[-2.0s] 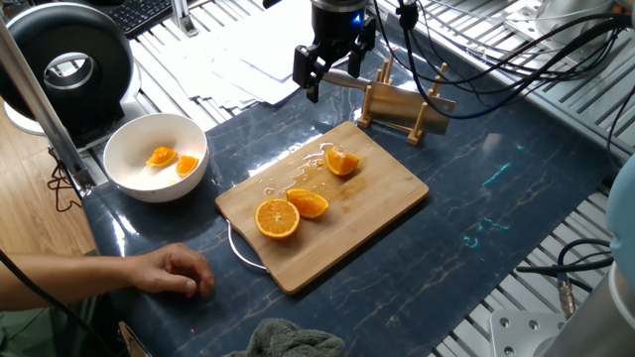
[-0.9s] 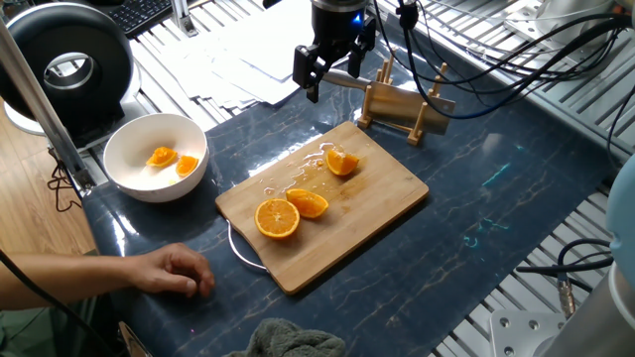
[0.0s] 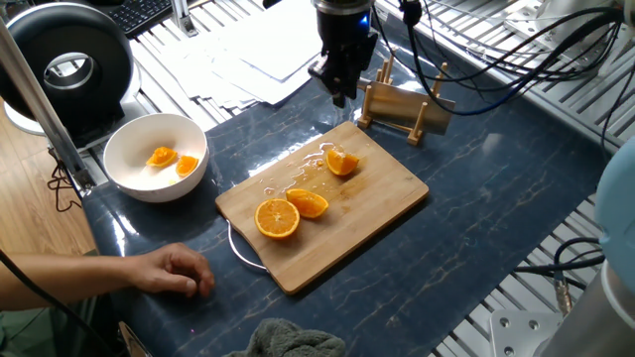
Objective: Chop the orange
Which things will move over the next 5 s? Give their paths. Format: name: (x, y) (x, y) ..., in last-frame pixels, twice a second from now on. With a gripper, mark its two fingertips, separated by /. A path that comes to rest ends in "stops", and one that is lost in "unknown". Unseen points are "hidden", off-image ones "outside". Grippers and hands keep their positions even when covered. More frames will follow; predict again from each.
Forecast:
gripper: (347, 100)/(347, 100) (364, 85)/(364, 85) (378, 73)/(379, 73) (372, 77)/(373, 77) (367, 79)/(368, 79) (357, 86)/(357, 85) (355, 88)/(356, 88) (366, 85)/(372, 77) (382, 77)/(387, 68) (386, 79)/(390, 69) (387, 88)/(390, 78)

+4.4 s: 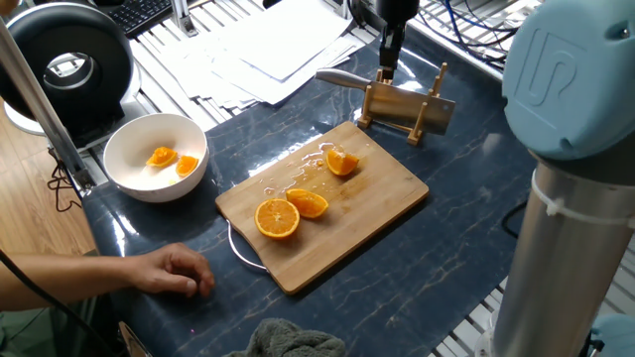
steel cleaver: (396, 103) (396, 103) (396, 103) (397, 102) (401, 96) (405, 91) (387, 96) (369, 101) (353, 102) (346, 91) (344, 91)
gripper: (386, 79)/(390, 69) (387, 87)/(390, 77) (384, 95)/(387, 86) (382, 99)/(384, 92) (383, 96)/(383, 96) (395, 81)/(396, 81) (391, 80)/(391, 79) (352, 92)/(353, 92) (346, 88)/(347, 88) (337, 76)/(337, 76) (338, 82)/(338, 82)

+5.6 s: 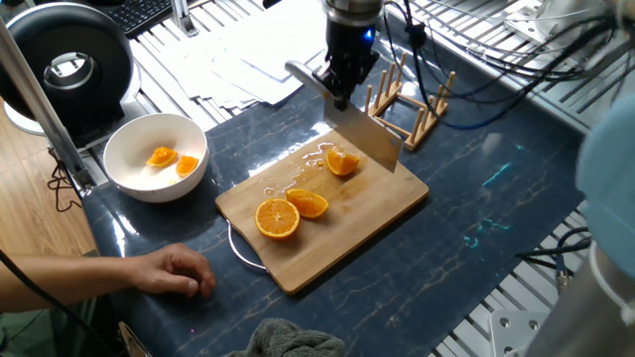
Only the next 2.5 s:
steel cleaver: (351, 124) (353, 136) (353, 141) (353, 145) stops
gripper: (340, 108)/(341, 108) (342, 121)/(343, 120) (343, 126)/(343, 126) (343, 131)/(343, 131) stops

